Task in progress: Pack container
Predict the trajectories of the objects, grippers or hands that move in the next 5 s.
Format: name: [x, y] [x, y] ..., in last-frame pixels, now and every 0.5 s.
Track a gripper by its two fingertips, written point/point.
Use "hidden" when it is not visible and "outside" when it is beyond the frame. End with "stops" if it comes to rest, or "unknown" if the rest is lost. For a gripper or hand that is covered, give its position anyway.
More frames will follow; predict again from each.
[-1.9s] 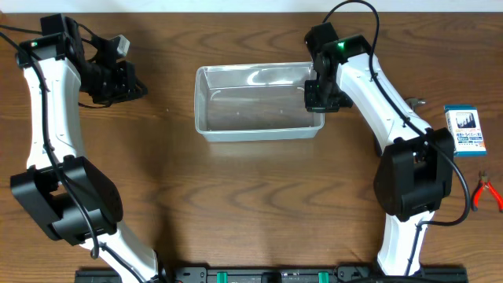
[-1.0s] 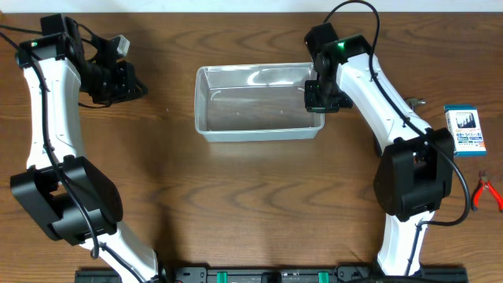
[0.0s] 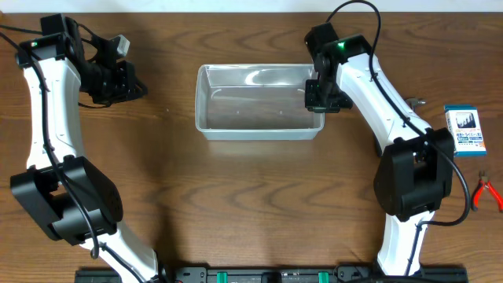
robot's left gripper: [146, 91]/[146, 91] [146, 91]/[146, 91] [145, 91]/[147, 91] [132, 92]/[159, 83] [125, 89]/[157, 81] [108, 93]/[144, 86] [90, 86]/[129, 81] stops
robot's right gripper: [321, 110]/[324, 110] [316, 110]/[326, 111] [307, 93]/[335, 94] [322, 84]/[367, 83] [348, 107]/[398, 106] [385, 119]/[440, 123] [386, 113]/[436, 120] [377, 123]/[422, 120] [366, 128]/[407, 120] [371, 125]/[410, 119] [362, 135]/[399, 131]

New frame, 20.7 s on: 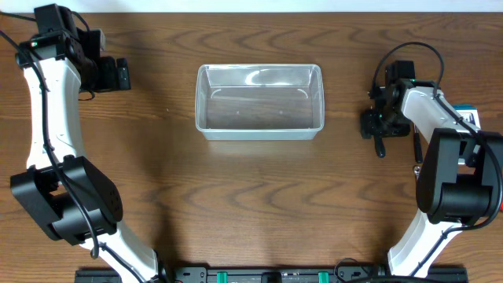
black and yellow screwdriver: [377, 134] [377, 134] [377, 134] [377, 134] [377, 134] [379, 124] [370, 83] [306, 73] [273, 83] [273, 95] [273, 111]
robot's right gripper: [365, 134]/[386, 133] [368, 133]/[383, 132] [370, 134]/[381, 133] [372, 133]/[379, 133] [374, 133]/[378, 133] [377, 124]/[381, 124] [367, 75]/[372, 75] [295, 76]/[298, 73] [271, 83]/[274, 79] [269, 97]/[271, 94] [271, 113]/[272, 109]

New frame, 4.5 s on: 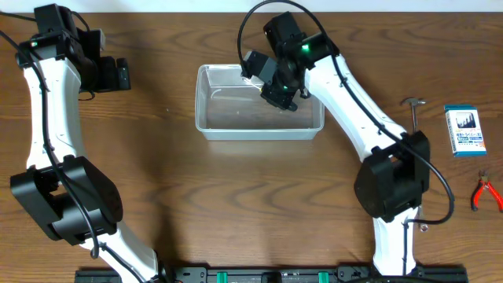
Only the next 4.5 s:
black and yellow screwdriver: [273, 95] [273, 111] [273, 114] [273, 112] [274, 111] [275, 116] [275, 121] stops
robot's right gripper: [269, 97]/[271, 94] [271, 113]/[272, 109] [271, 116]/[273, 113] [268, 119]/[274, 107] [259, 104]/[277, 79] [302, 73]/[341, 46] [367, 72]/[420, 62] [389, 122]/[439, 118] [390, 113]/[435, 109] [398, 120]/[436, 122]

